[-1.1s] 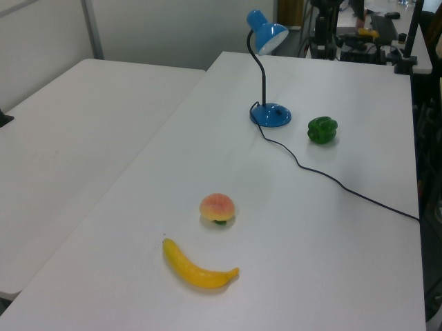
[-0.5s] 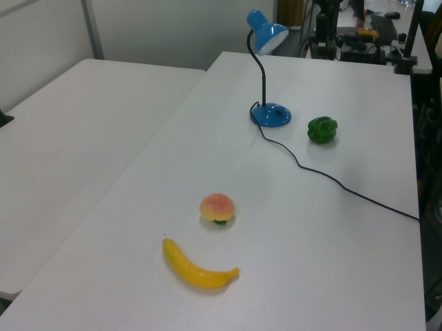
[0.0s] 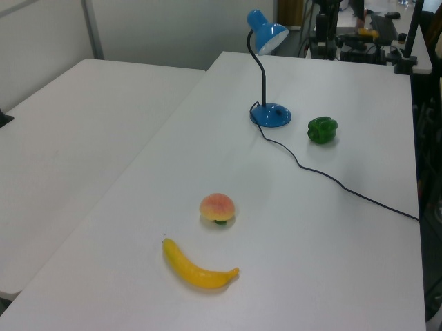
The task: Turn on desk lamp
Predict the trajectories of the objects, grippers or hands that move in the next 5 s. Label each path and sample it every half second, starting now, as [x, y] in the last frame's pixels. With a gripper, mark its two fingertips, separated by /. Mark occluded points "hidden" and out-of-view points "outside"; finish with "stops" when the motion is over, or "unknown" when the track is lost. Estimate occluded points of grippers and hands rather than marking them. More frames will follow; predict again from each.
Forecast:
gripper: [328, 40]/[322, 54] [326, 50]/[324, 55] [325, 52]/[325, 52] [317, 62]/[317, 63] [312, 84]/[312, 84] [306, 100]/[306, 100] [293, 106]/[292, 106] [282, 107]/[281, 107] [277, 107]/[277, 107] stops

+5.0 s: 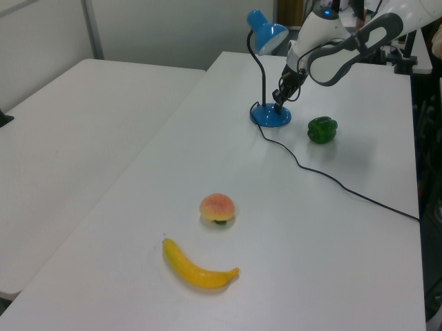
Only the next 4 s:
gripper: [276, 108]/[276, 108] [276, 108]/[276, 109] [275, 108]/[275, 108] [275, 107]/[275, 108] [282, 104]/[282, 104] [294, 105]/[294, 105] [308, 76]/[308, 76] [322, 56]/[320, 63] [327, 44]/[321, 60]

